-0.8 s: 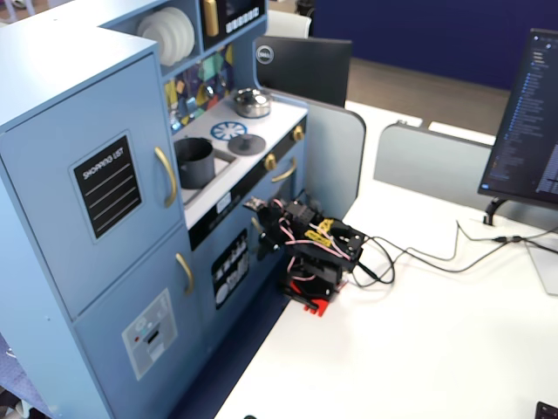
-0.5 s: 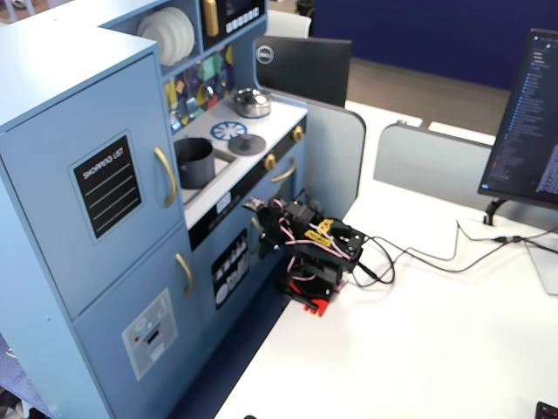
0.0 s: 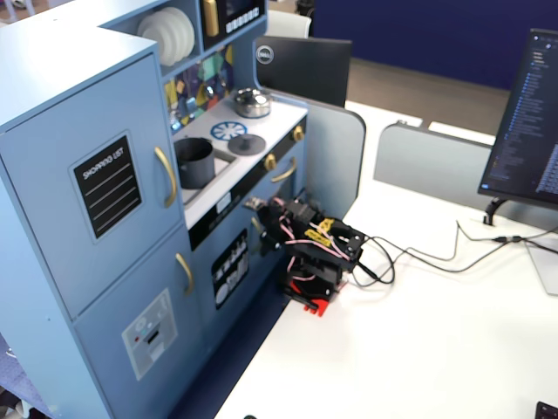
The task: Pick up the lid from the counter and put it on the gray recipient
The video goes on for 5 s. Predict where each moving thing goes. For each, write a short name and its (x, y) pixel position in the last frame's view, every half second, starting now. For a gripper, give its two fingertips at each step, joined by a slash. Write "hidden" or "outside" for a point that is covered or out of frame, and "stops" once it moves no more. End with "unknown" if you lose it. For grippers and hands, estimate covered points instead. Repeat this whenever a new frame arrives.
gray round lid: (247, 145) (247, 145) (247, 145) (247, 145) (247, 145) (247, 145) (247, 145) (247, 145) (233, 131) (213, 130) (195, 144)
black robot gripper: (262, 257)/(260, 253) (255, 196)/(256, 190) (255, 154)/(257, 150) (246, 137)/(251, 135) (239, 142)/(248, 139) (239, 145)/(248, 141) (240, 144)/(247, 140) (241, 142)/(246, 139) (228, 128)/(232, 124) (209, 127)/(212, 123) (190, 142)/(193, 137)

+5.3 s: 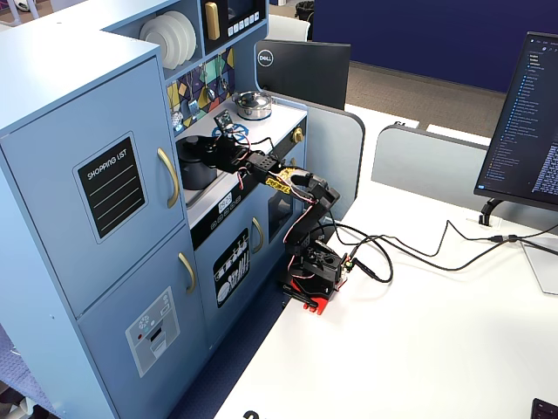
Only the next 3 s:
black robot gripper: (187, 147)/(192, 141) (202, 158)/(209, 151) (217, 170)/(226, 161) (231, 182)/(242, 171) (243, 210)/(249, 202) (255, 239)/(256, 234) (262, 257)/(260, 252)

